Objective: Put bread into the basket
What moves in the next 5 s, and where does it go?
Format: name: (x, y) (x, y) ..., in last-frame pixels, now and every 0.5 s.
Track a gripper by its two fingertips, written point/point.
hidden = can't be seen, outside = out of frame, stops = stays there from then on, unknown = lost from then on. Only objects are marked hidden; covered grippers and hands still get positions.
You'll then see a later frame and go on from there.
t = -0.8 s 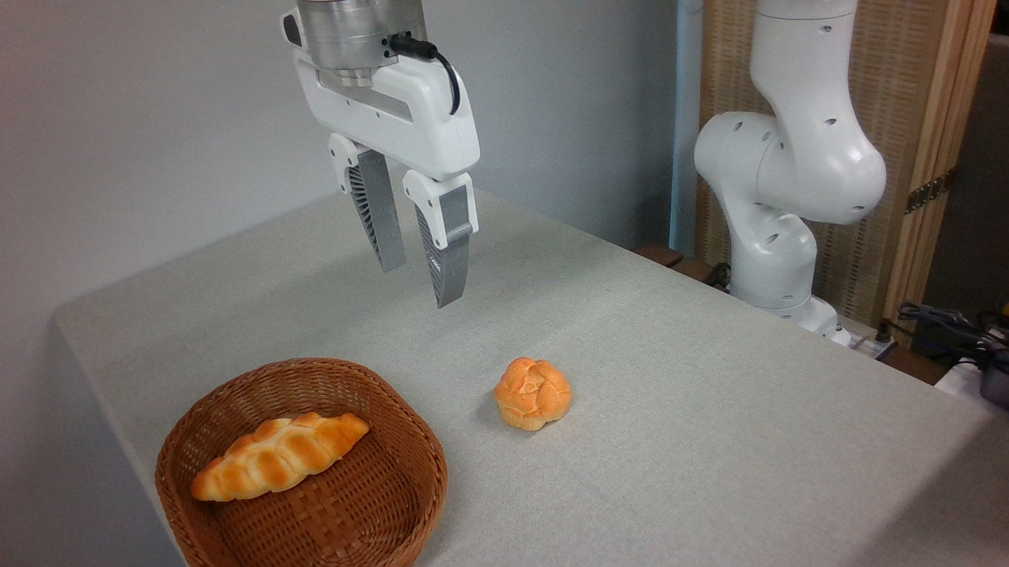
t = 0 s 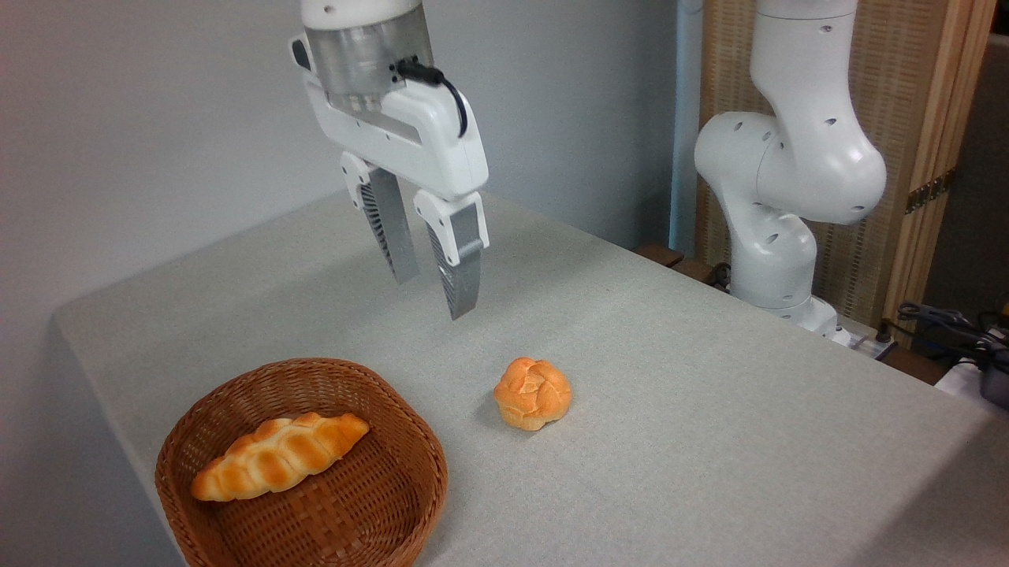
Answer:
round bread roll: (533, 394) (533, 394) (533, 394) (534, 396) (533, 396) (519, 380) (495, 353) (413, 408) (332, 472) (317, 490) (320, 493)
robot gripper: (407, 280)/(464, 315) (451, 308)/(503, 343) (495, 335)/(542, 372) (508, 367)/(548, 401) (516, 382)/(546, 407) (505, 367)/(529, 386) (481, 338)/(503, 356) (400, 392)/(421, 413) (322, 450)/(343, 477) (316, 427)/(352, 466) (352, 348)/(399, 384)

